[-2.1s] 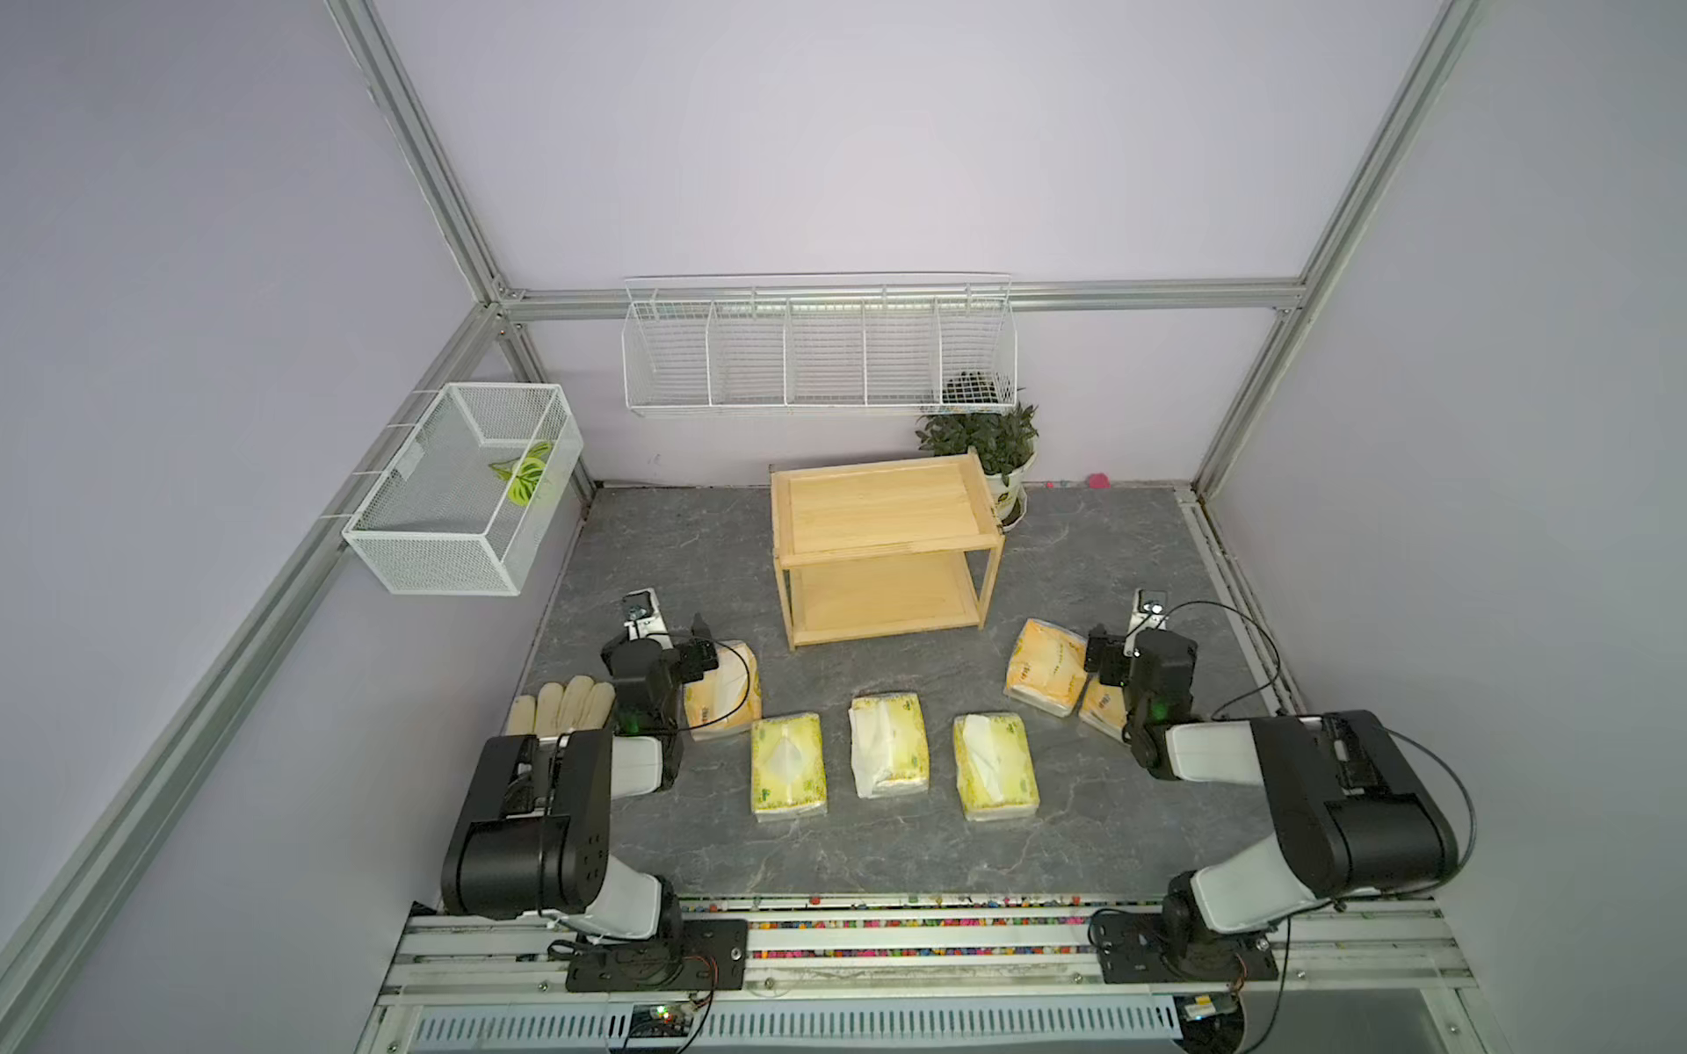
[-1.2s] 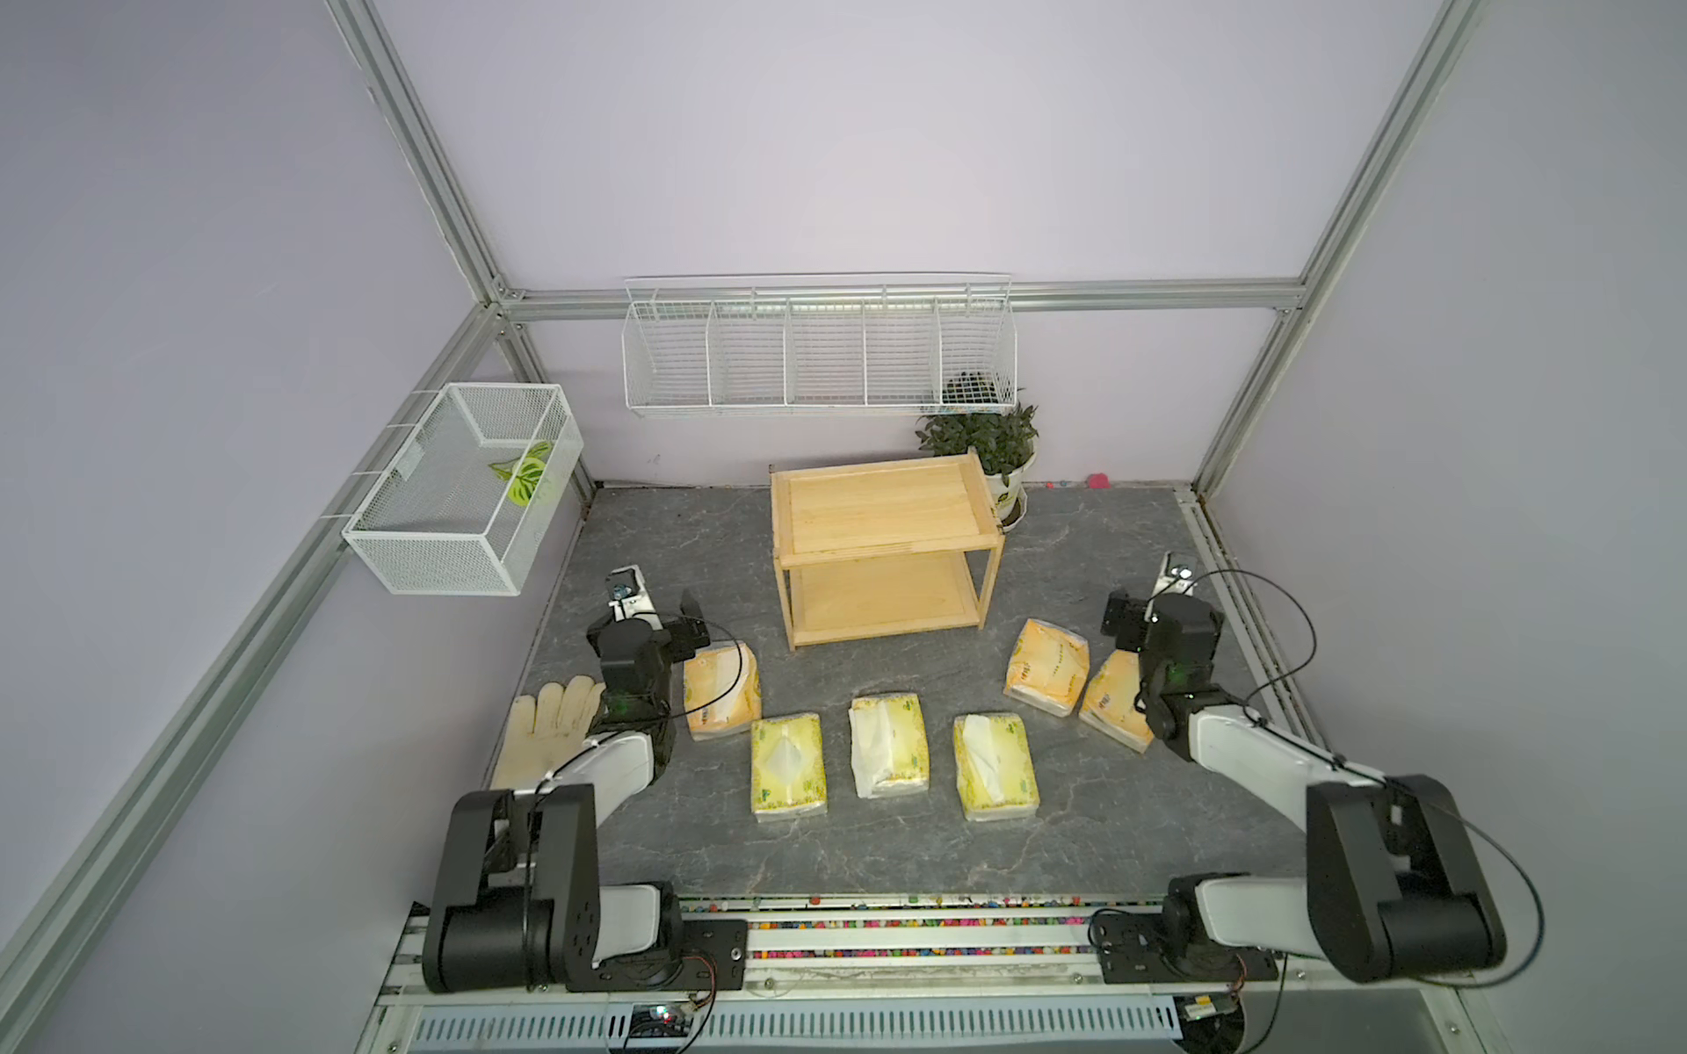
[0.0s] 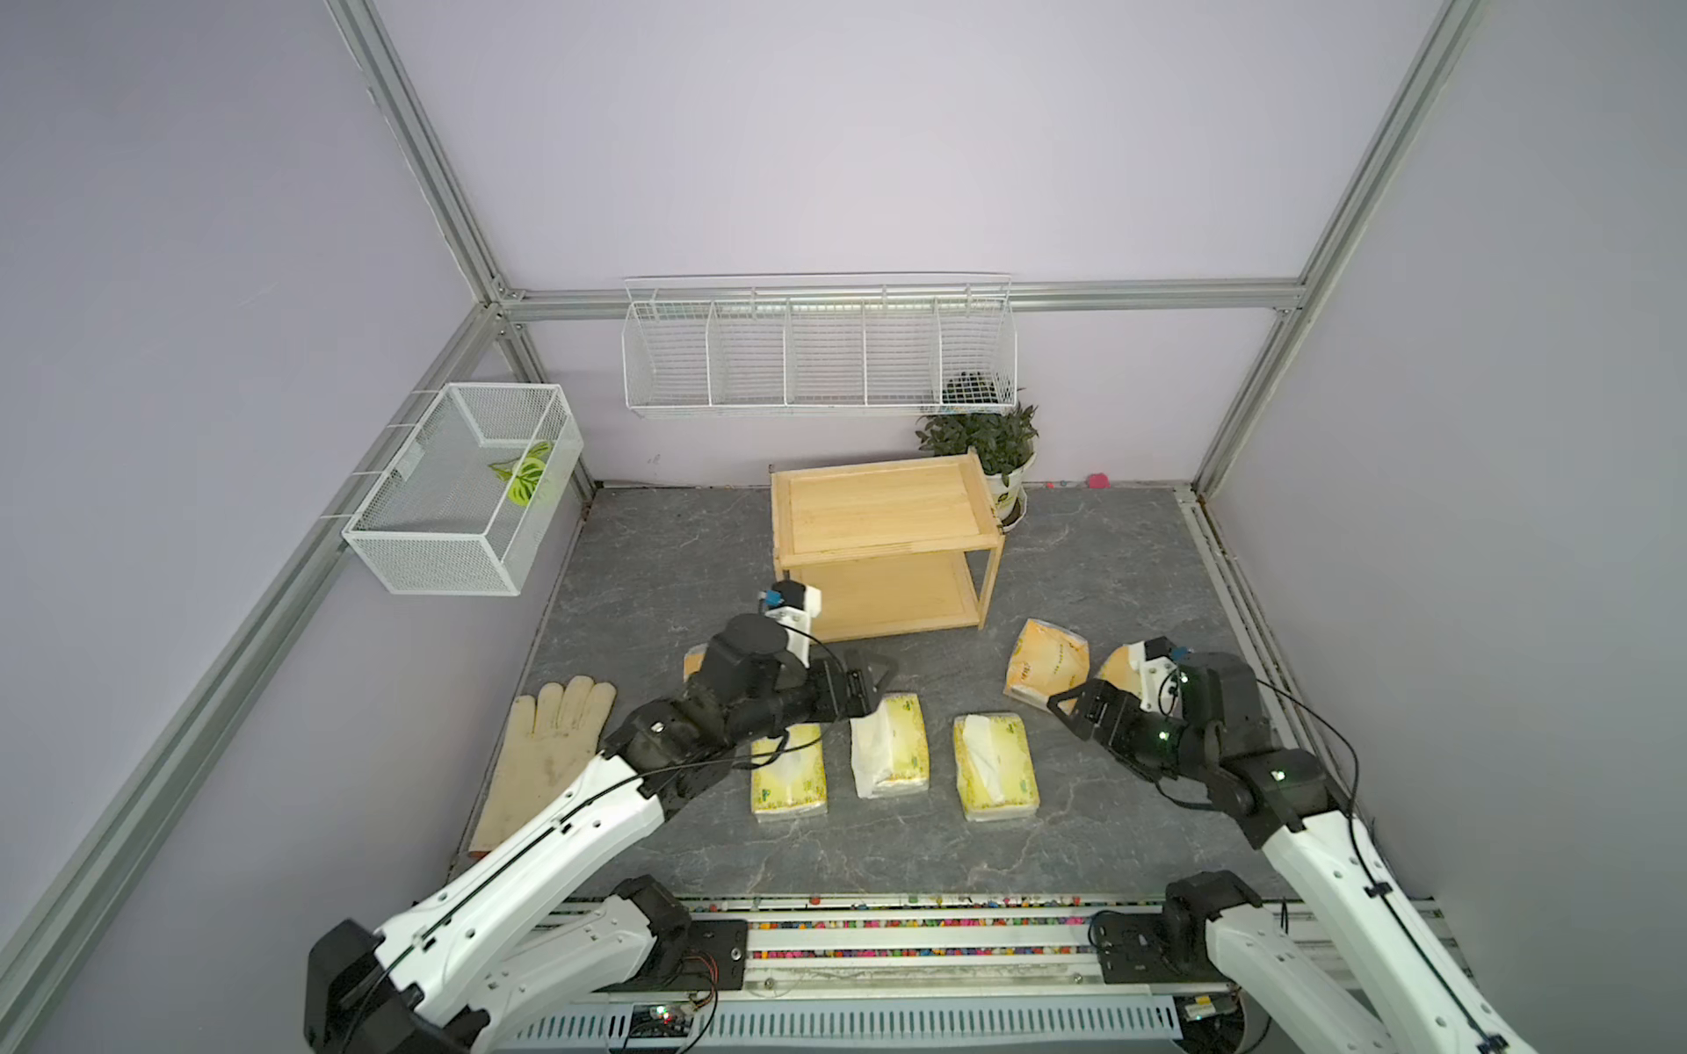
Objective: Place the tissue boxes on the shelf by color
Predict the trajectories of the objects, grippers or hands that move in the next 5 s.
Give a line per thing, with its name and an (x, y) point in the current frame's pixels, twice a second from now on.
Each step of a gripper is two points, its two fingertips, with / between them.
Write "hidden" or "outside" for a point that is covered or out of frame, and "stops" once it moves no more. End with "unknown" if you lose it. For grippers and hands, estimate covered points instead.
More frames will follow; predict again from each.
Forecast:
yellow tissue pack: (994, 764) (994, 764) (994, 764) (994, 764) (993, 764) (992, 764) (991, 766) (991, 769) (995, 771) (994, 745) (964, 699)
robot's left gripper: (835, 670)/(893, 663) (937, 746)/(997, 745) (957, 763)/(1016, 767) (946, 744)/(1003, 742) (948, 752)/(1004, 750) (955, 749)/(1011, 746) (958, 750)/(1013, 748) (962, 754)/(1017, 753) (965, 745)/(1022, 745) (943, 617)/(1008, 617) (795, 576)/(864, 562)
robot's right gripper: (1049, 701)/(1095, 732) (1036, 765)/(1079, 804) (1025, 765)/(1065, 805) (1017, 760)/(1054, 799) (1008, 761)/(1044, 798) (1000, 762)/(1028, 798) (1001, 759)/(1021, 793) (999, 772)/(1013, 793) (1010, 782)/(1017, 792) (1013, 760)/(1018, 768) (983, 713)/(988, 720)

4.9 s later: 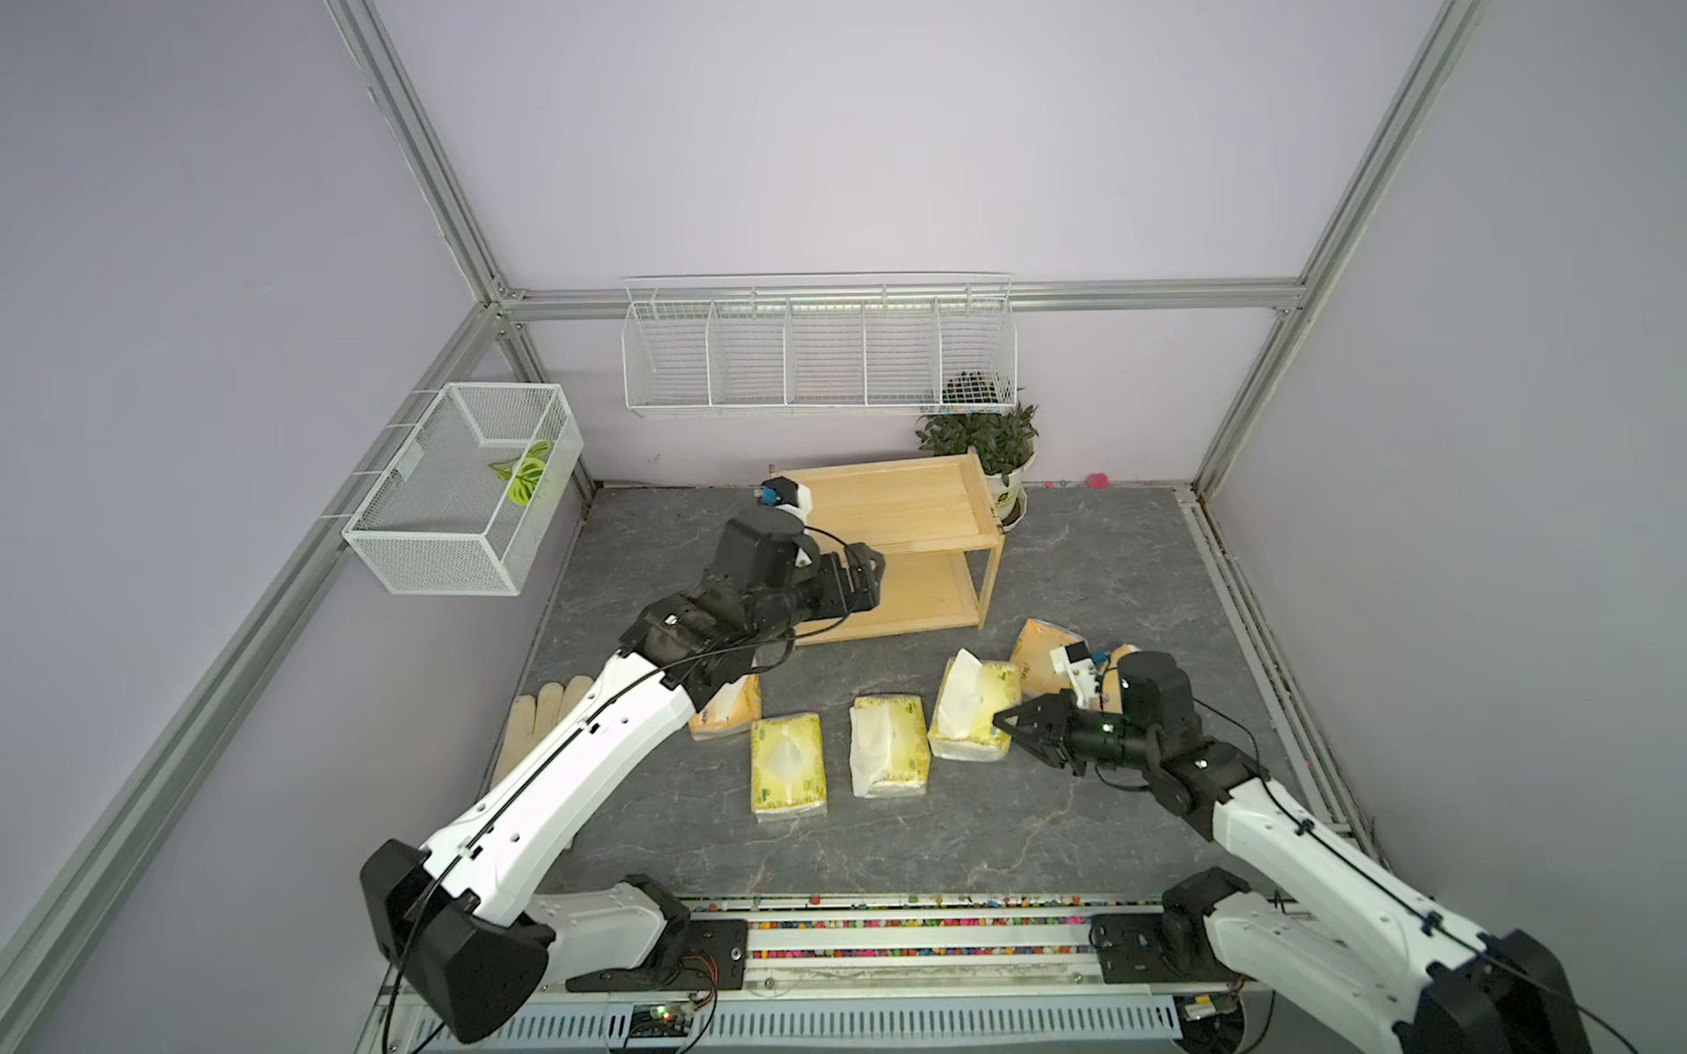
yellow tissue pack: (975, 706) (894, 656) (854, 622) (836, 609) stops
robot's left gripper: (814, 573)/(883, 562) (719, 584)/(787, 560) (713, 599)/(782, 576) (714, 605)/(782, 582) (713, 612)/(781, 590) (716, 611)/(784, 589) (719, 611)/(785, 589) (718, 611)/(785, 588) (718, 613)/(785, 590) (735, 627)/(799, 607) (776, 686)/(837, 671)
robot's right gripper: (993, 720)/(998, 727) (910, 673)/(915, 678) (869, 636)/(874, 641) (849, 615)/(854, 621) (837, 600)/(842, 606) (840, 595)/(863, 616) (846, 593)/(870, 614) (822, 584)/(846, 604) (837, 606)/(865, 625) (871, 639)/(902, 654) (915, 712)/(948, 724)

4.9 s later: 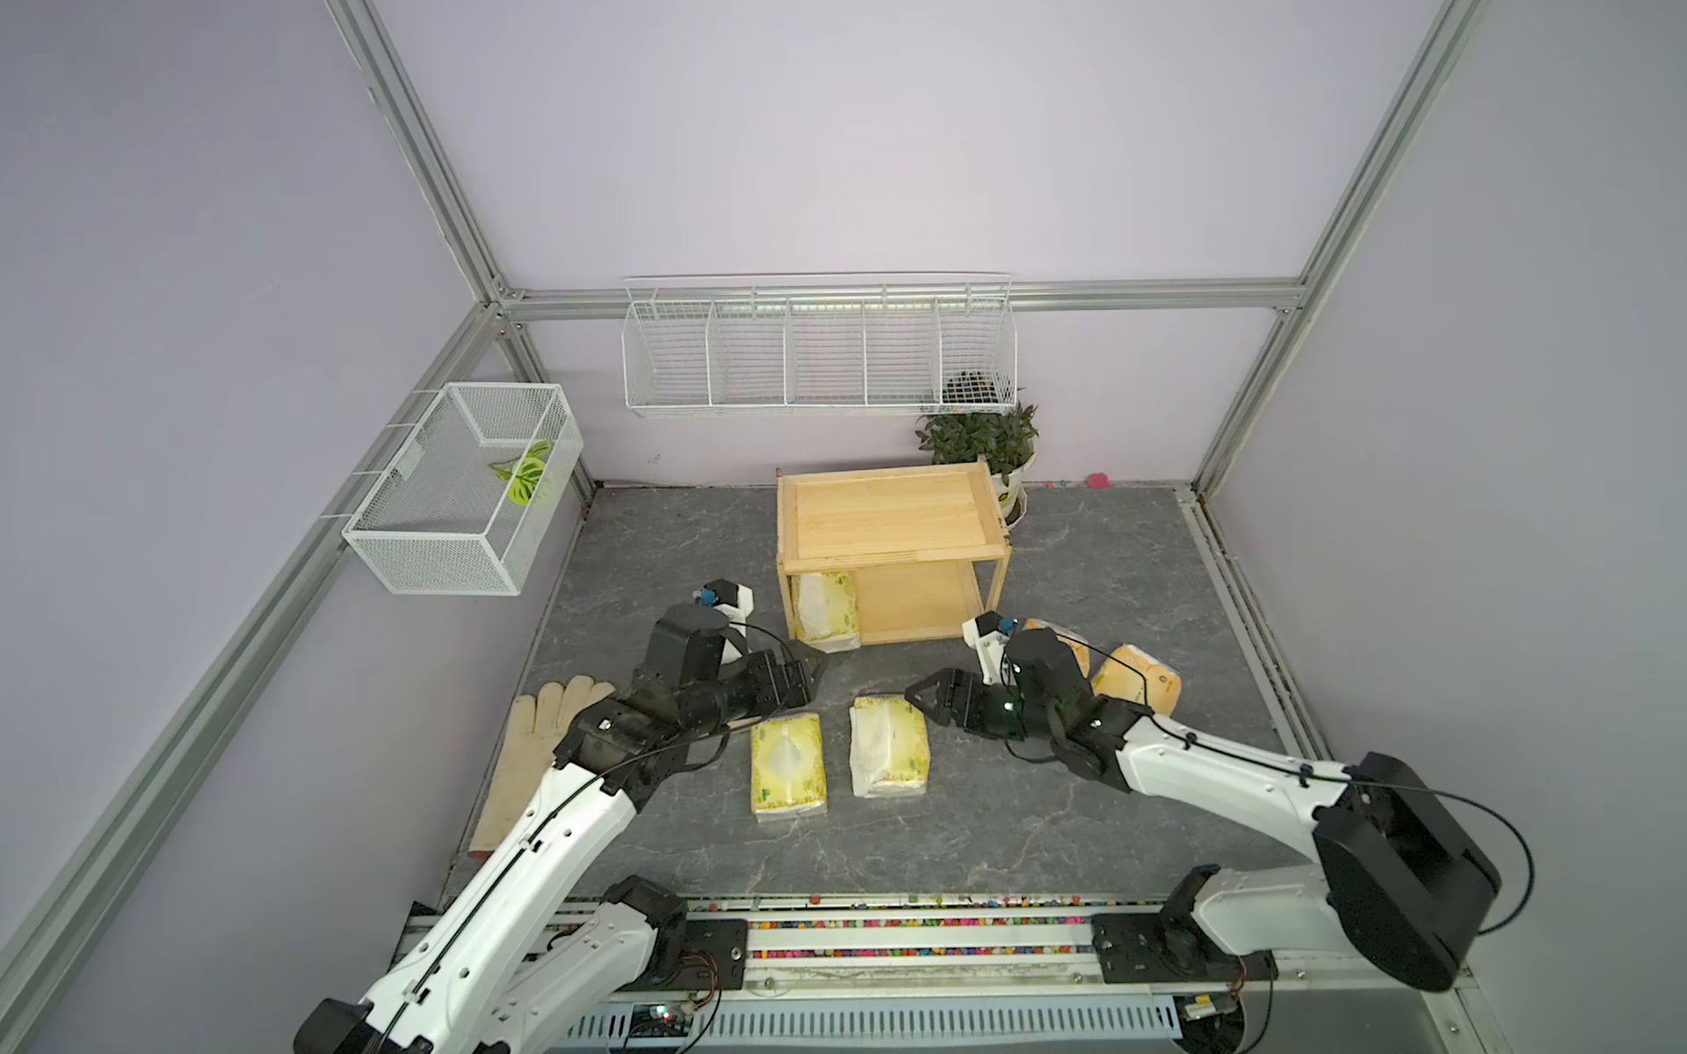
yellow tissue pack: (888, 743) (888, 743) (888, 743) (886, 745) (884, 750) (892, 739) (903, 715) (917, 665) (917, 630) (907, 608) (904, 609)
robot's left gripper: (763, 674)/(825, 659) (830, 723)/(892, 713) (842, 735)/(903, 723) (852, 739)/(911, 727) (855, 742)/(912, 728) (857, 715)/(916, 702) (801, 606)/(867, 589) (763, 620)/(833, 603) (759, 624)/(829, 608) stops
robot's right gripper: (905, 693)/(937, 705) (937, 758)/(967, 775) (926, 762)/(955, 780) (903, 754)/(929, 771) (885, 757)/(902, 773) (897, 766)/(905, 773) (914, 730)/(922, 736) (930, 673)/(940, 680) (925, 643)/(934, 651) (912, 619)/(920, 628) (901, 609)/(921, 629)

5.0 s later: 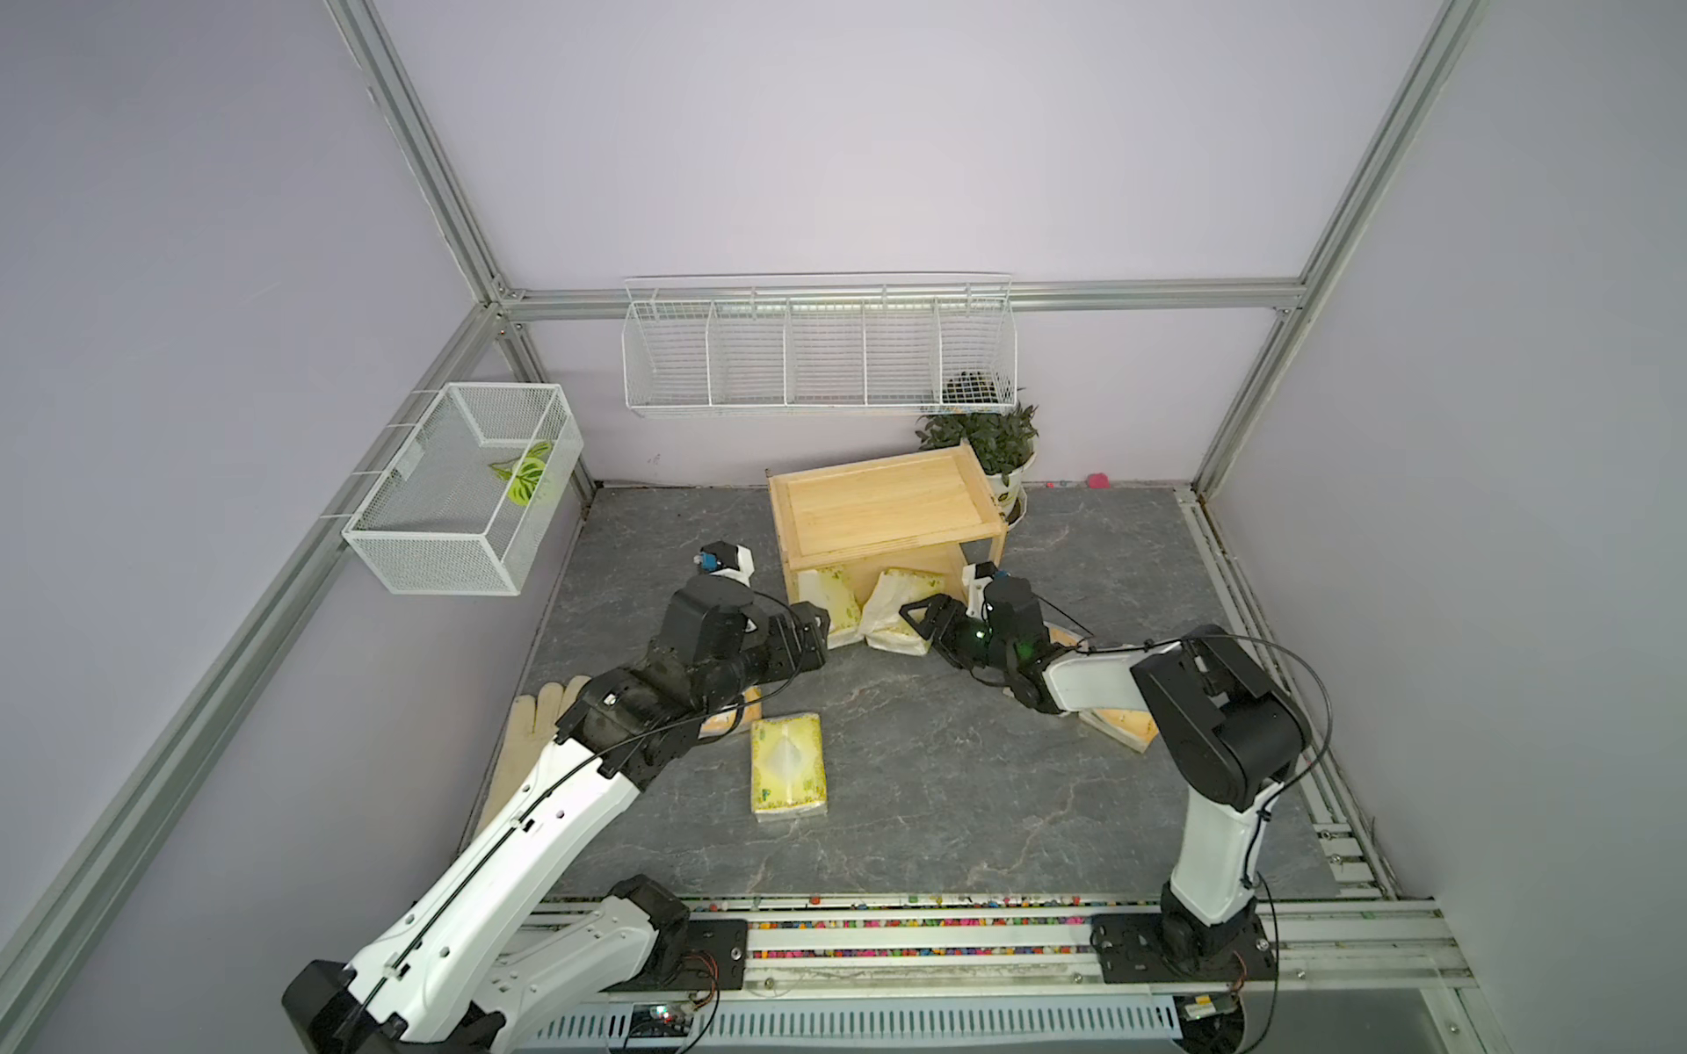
robot's right gripper: (901, 609)/(922, 630) (910, 607)/(939, 628) (895, 591)/(925, 611) (910, 600)/(944, 617) (896, 589)/(929, 605) (911, 598)/(946, 611) (886, 661)/(926, 668) (874, 655)/(913, 663) (886, 611)/(924, 624) (877, 608)/(914, 619) (925, 598)/(964, 611)

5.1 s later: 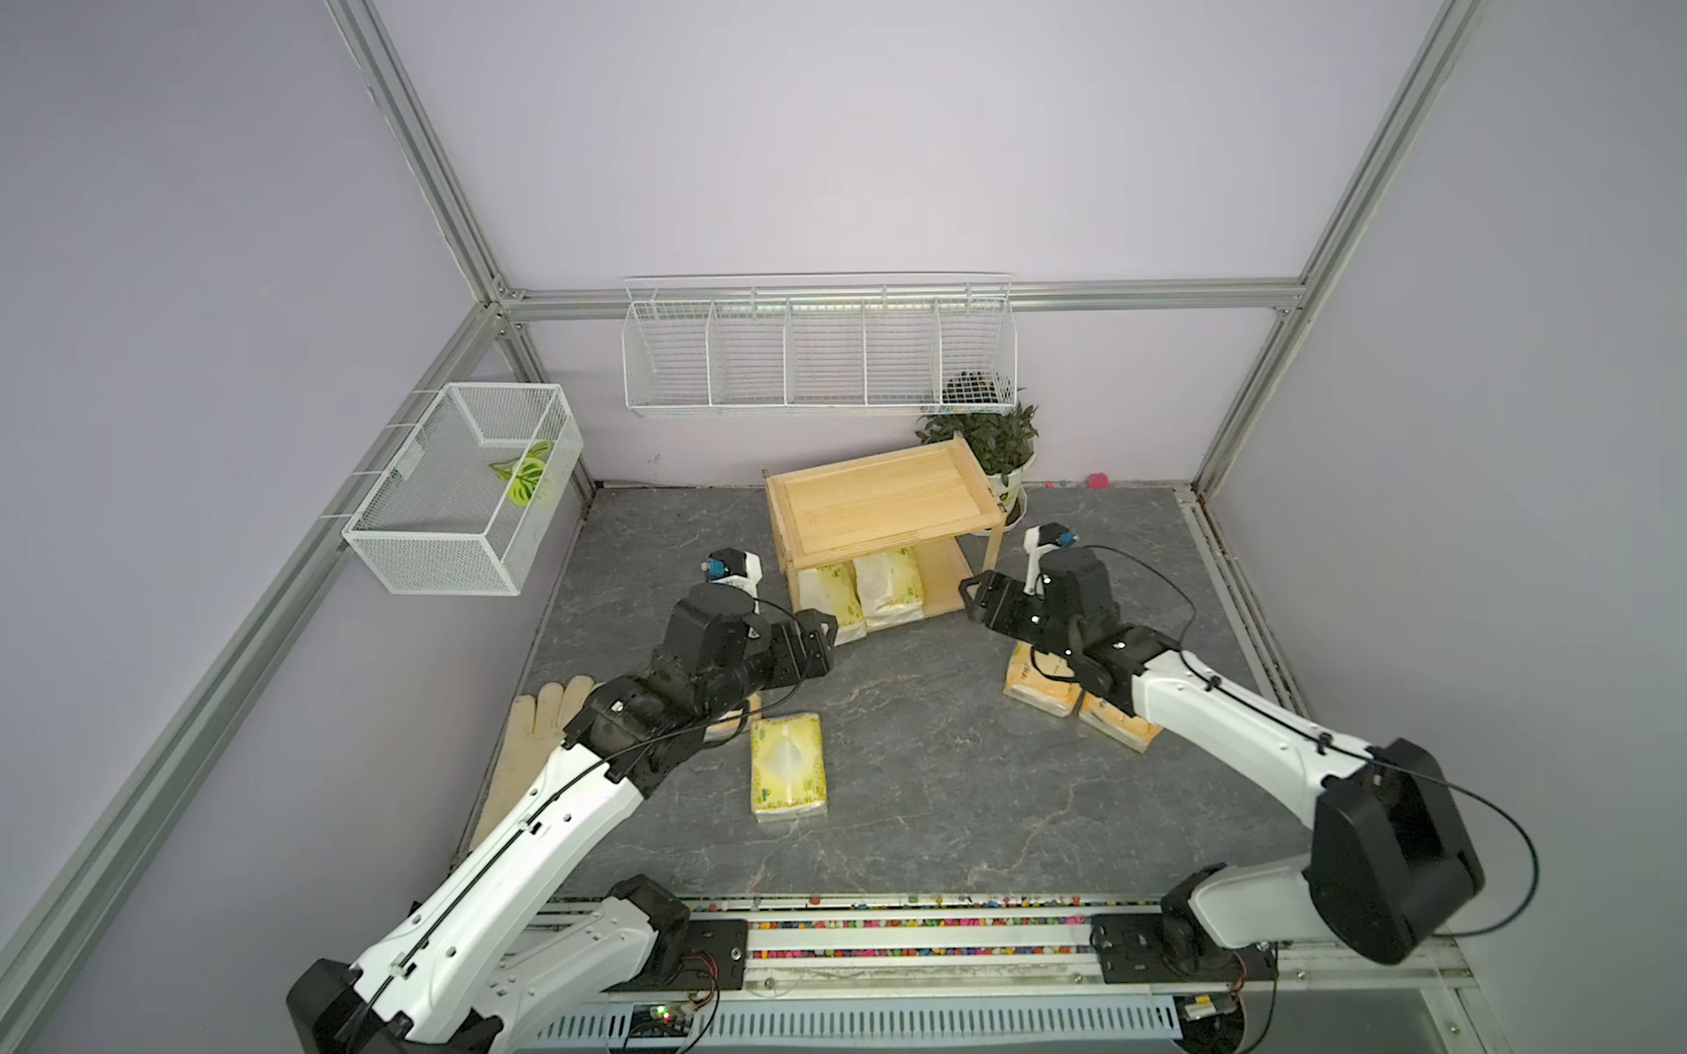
robot's right gripper: (961, 585)/(1002, 601) (1033, 552)/(1062, 580) (1014, 504)/(1027, 537) (990, 506)/(1001, 539) (983, 532)/(995, 562) (979, 551)/(993, 580) (1013, 566)/(1042, 593) (935, 647)/(986, 665) (920, 617)/(964, 650) (907, 609)/(942, 646) (901, 606)/(933, 643)

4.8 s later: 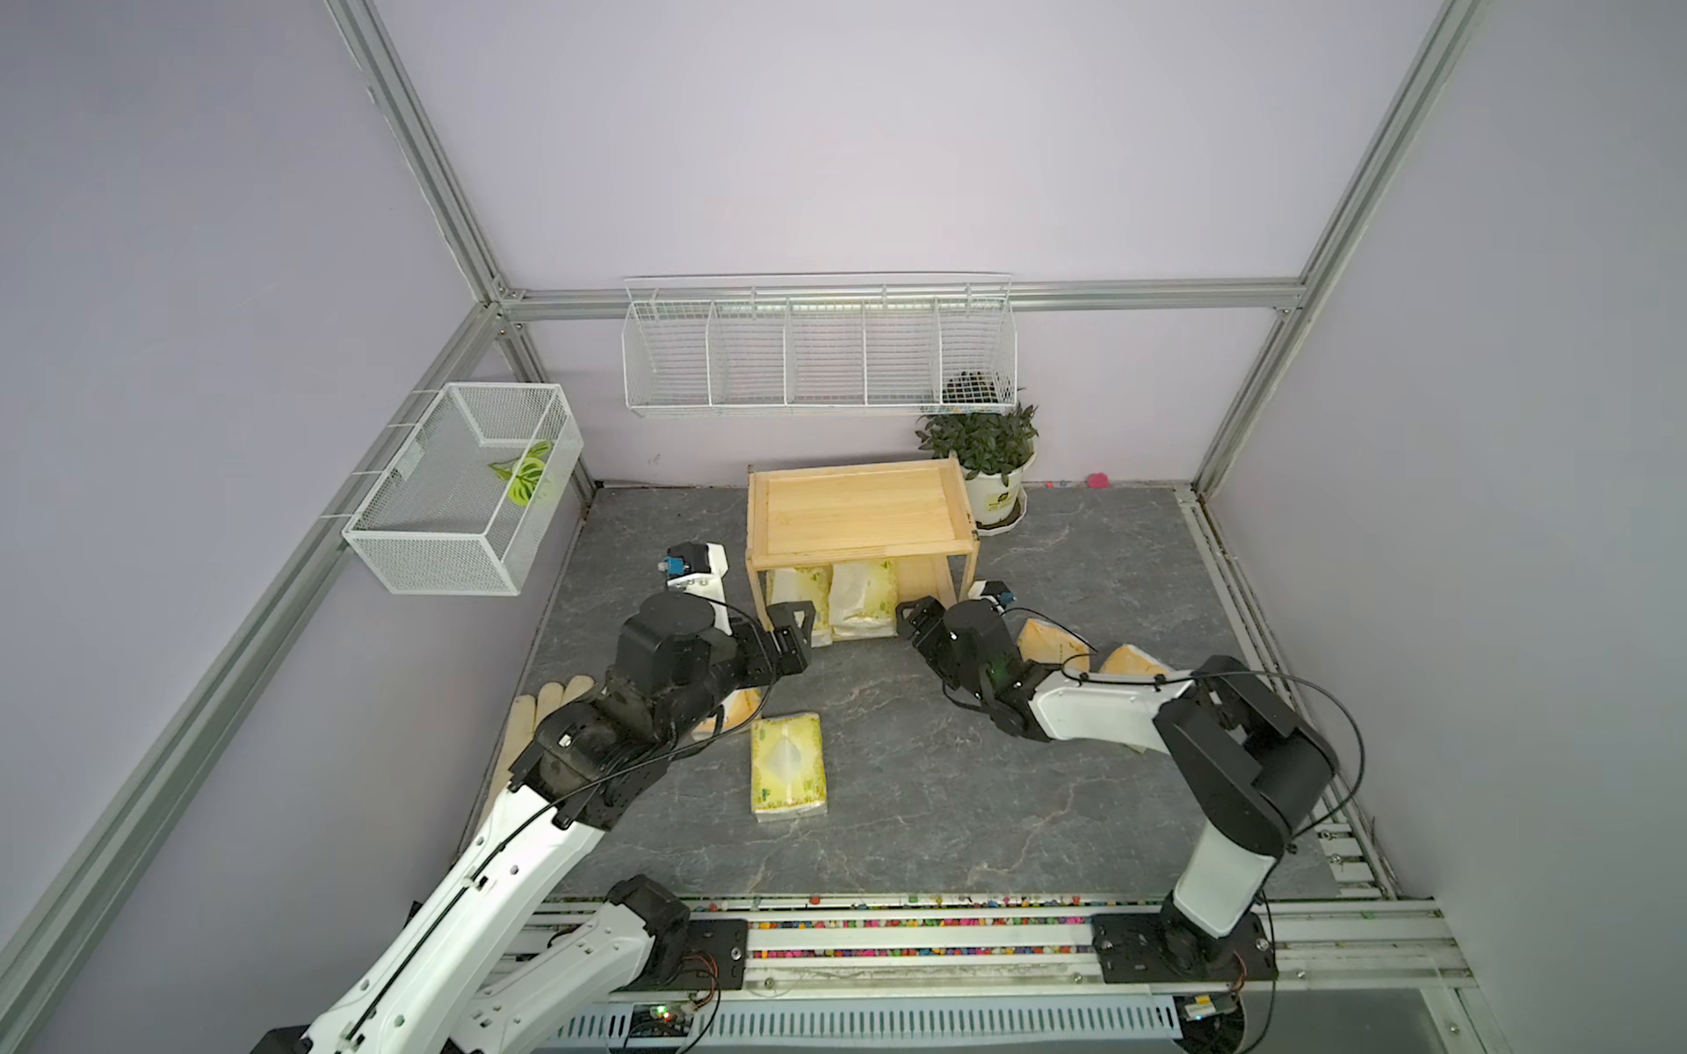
robot's left gripper: (741, 622)/(811, 607) (741, 623)/(811, 608) (741, 623)/(811, 609) (742, 631)/(812, 617) (741, 630)/(811, 617) (740, 631)/(809, 617) (715, 715)/(779, 682) (738, 789)/(796, 751) (756, 792)/(812, 755) (775, 775)/(831, 743) (739, 772)/(799, 739)
robot's right gripper: (899, 607)/(931, 643) (889, 610)/(921, 641) (879, 606)/(910, 633) (866, 576)/(896, 602) (863, 581)/(895, 607) (857, 584)/(889, 608) (862, 613)/(900, 630) (883, 728)/(928, 738) (881, 739)/(921, 753) stops

